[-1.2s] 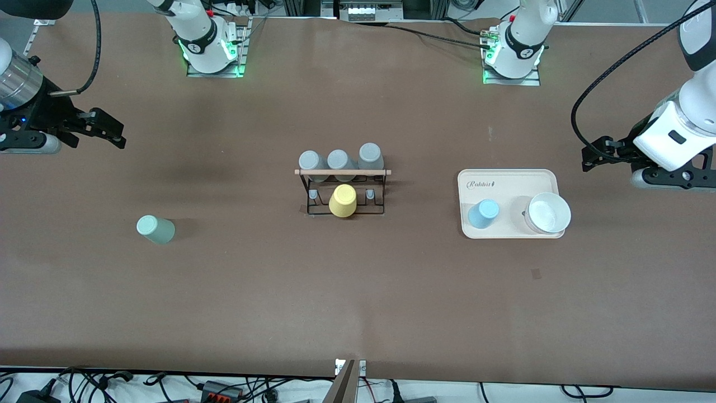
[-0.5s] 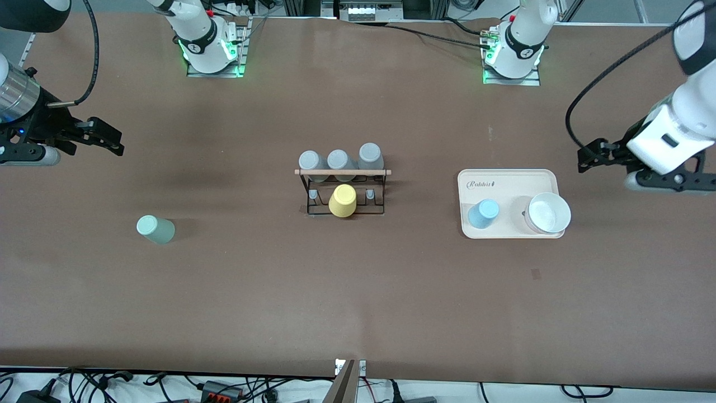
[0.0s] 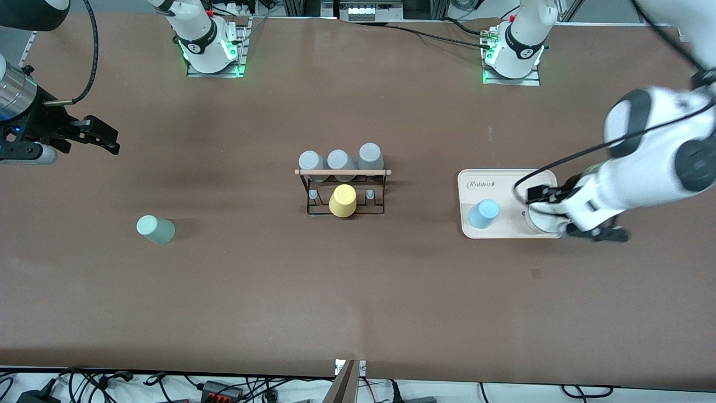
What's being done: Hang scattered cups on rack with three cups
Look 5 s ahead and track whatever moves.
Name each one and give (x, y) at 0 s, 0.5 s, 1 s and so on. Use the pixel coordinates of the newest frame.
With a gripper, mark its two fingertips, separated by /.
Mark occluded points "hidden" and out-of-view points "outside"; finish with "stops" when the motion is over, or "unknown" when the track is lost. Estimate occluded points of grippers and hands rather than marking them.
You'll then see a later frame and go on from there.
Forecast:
light blue cup: (483, 214) (483, 214) (483, 214) (475, 218) (465, 224) (450, 226) (420, 216) (390, 206) (371, 199) stops
pale green cup: (156, 229) (156, 229) (156, 229) (156, 229) (156, 229) (156, 229) (156, 229) (156, 229) (159, 229) (168, 229) (178, 229)
robot's left gripper: (529, 200)/(565, 204) (488, 222)/(518, 226) (473, 216)/(502, 218) (472, 207)/(499, 209) (478, 214)/(499, 215) (435, 212)/(459, 212) (379, 188)/(402, 183) (370, 188)/(393, 183) (364, 192)/(386, 187) (371, 204)/(403, 197) (457, 227)/(490, 212)
robot's right gripper: (71, 149)/(115, 150) (71, 149)/(116, 150) (71, 150)/(116, 151) (71, 150)/(116, 151) (71, 150)/(116, 151) (71, 150)/(116, 151) (94, 180)/(134, 182) (120, 221)/(154, 221) (127, 227)/(159, 226) (139, 227)/(160, 225) (145, 231)/(167, 228)

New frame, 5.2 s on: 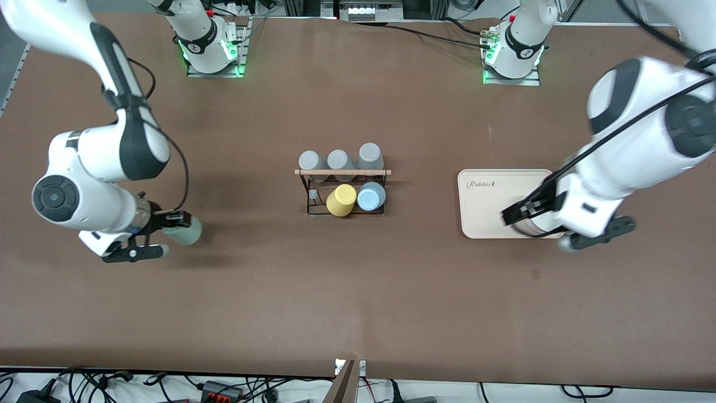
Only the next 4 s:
pale green cup: (182, 229) (252, 216) (300, 206) (310, 204) (317, 204) stops
robot's left gripper: (504, 221)/(539, 209) (515, 198)/(553, 194) (553, 188)/(595, 190) (565, 180)/(606, 180) (555, 192)/(597, 194) (556, 180)/(599, 183) stops
robot's right gripper: (162, 226)/(185, 224) (234, 206)/(258, 208) (285, 193)/(308, 198) (294, 190)/(317, 196) (303, 195)/(324, 200) (300, 197)/(326, 204) (214, 213)/(249, 224) (91, 209)/(131, 215) (79, 168)/(121, 173)

